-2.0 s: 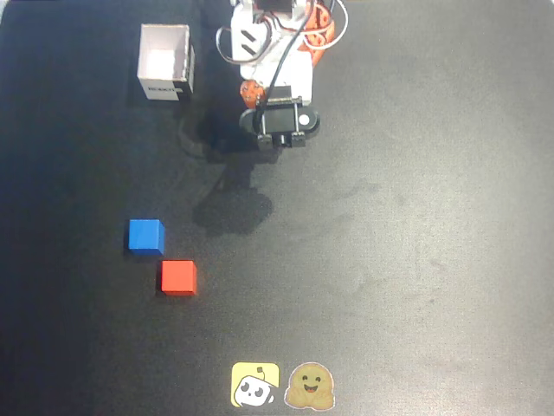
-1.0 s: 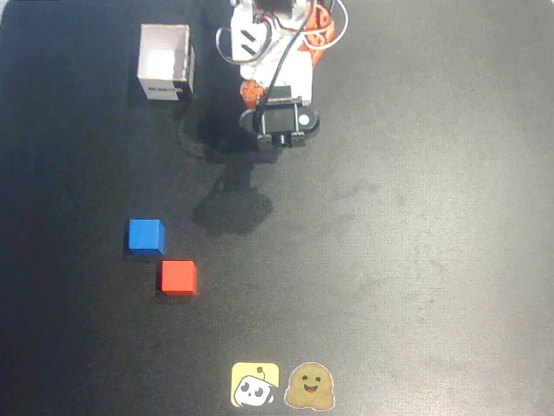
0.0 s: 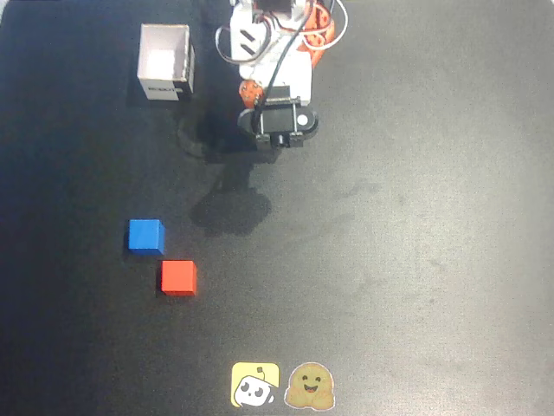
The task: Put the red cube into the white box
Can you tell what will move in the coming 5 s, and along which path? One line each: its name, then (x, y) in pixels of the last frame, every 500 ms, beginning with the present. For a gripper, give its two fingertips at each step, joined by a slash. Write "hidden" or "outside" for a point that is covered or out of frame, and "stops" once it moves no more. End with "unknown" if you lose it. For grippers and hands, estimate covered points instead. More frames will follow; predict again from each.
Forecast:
gripper: (278, 146)/(277, 146) (277, 149)/(277, 149) (237, 189)/(236, 189) (170, 246)/(168, 246) (164, 267)/(161, 267) (173, 275)/(161, 273) (189, 285)/(162, 281) (195, 293)/(162, 290) (196, 300)/(163, 297) (194, 299)/(176, 297) (184, 284)/(165, 282)

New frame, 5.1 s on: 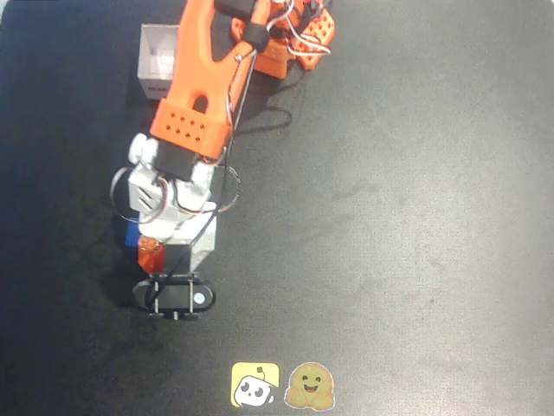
red cube: (169, 270) hidden (126, 150) (138, 88) (145, 61) (157, 55) (159, 54) (163, 55) (166, 62) hidden (166, 62)
gripper: (179, 280)/(160, 278) (138, 236)/(118, 232) (134, 169)/(115, 162) (148, 106)/(131, 96) (154, 77)/(138, 67) (165, 72)/(149, 61) (165, 69)/(149, 59) (167, 70)/(146, 55) (162, 67)/(162, 66) (157, 115)/(156, 115) (237, 173)/(237, 173)

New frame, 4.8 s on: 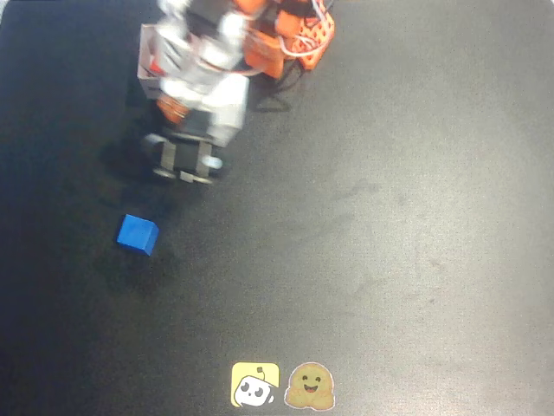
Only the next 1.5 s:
gripper: (203, 158)/(203, 158) (268, 171)/(268, 171) (275, 147)/(275, 147) (276, 146)/(276, 146)

